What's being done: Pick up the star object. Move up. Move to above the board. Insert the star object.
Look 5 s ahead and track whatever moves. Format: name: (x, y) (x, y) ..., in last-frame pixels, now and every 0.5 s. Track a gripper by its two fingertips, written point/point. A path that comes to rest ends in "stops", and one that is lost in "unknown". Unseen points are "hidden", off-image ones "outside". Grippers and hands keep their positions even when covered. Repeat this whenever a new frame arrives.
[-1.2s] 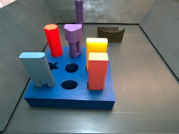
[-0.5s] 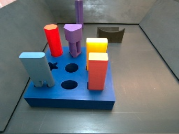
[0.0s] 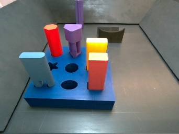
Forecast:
purple star peg: (79, 13) (79, 13) (80, 13) (81, 14) (81, 13) (81, 9) hidden hidden hidden hidden hidden
gripper: (85, 0)/(70, 0) (87, 7)/(73, 7) (84, 8)/(76, 9) (84, 8)/(77, 9) (85, 8)/(79, 8) (85, 2)/(78, 2) outside outside outside outside outside

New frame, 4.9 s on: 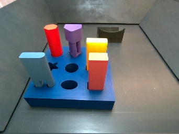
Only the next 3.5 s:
purple star peg: hidden hidden (80, 2) (81, 5) (79, 8) (63, 15) (57, 27) (50, 38)
gripper: outside outside outside outside outside outside (61, 16)/(45, 16) (55, 34)/(40, 35)

